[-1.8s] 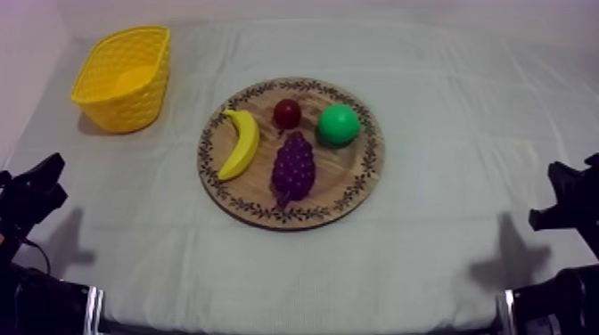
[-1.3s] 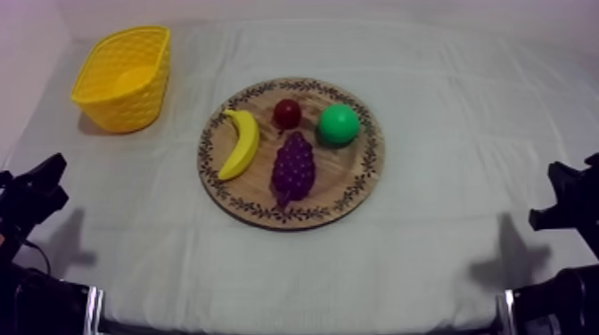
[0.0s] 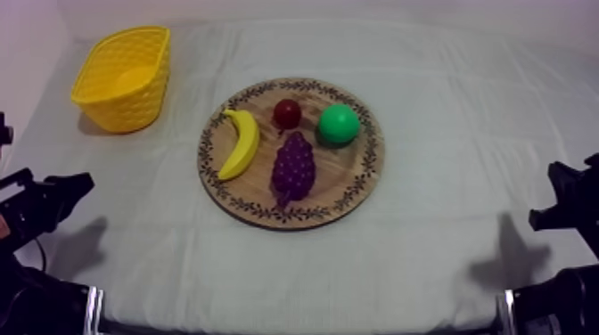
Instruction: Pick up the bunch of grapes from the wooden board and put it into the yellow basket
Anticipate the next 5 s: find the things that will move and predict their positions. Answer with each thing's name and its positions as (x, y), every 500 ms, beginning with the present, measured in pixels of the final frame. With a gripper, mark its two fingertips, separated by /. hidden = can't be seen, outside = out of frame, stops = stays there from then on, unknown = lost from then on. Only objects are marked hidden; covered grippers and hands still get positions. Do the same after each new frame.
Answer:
robot's left gripper: (90, 187)/(90, 187) (100, 149)/(100, 149) (148, 95)/(148, 95) (256, 95)/(256, 95) (288, 114)/(293, 115) (270, 115)/(320, 124) (264, 128)/(326, 141) (261, 145)/(317, 159) (263, 149)/(315, 163) (264, 160)/(308, 173) (268, 158)/(308, 171)

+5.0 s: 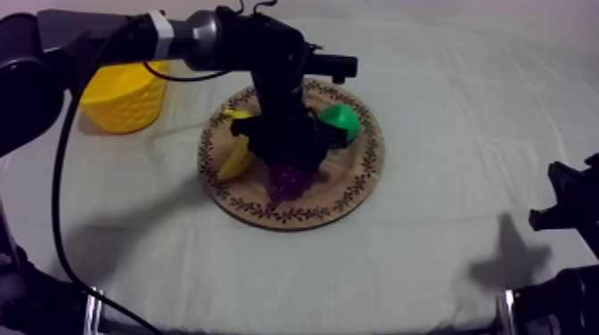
purple bunch of grapes: (293, 169) (297, 133) (287, 96) (239, 59) (168, 38) (118, 35) (108, 40) (116, 62) (127, 78) (134, 92) (134, 92)
robot's left gripper: (268, 158)/(308, 171) (276, 118)/(321, 131) (268, 88)/(316, 98) (219, 58)/(263, 61) (146, 42)/(185, 37) (94, 43)/(129, 35) (93, 47)/(126, 39) (105, 69)/(136, 63) (105, 75)/(143, 67) (98, 64)/(144, 56) (78, 58)/(108, 52)

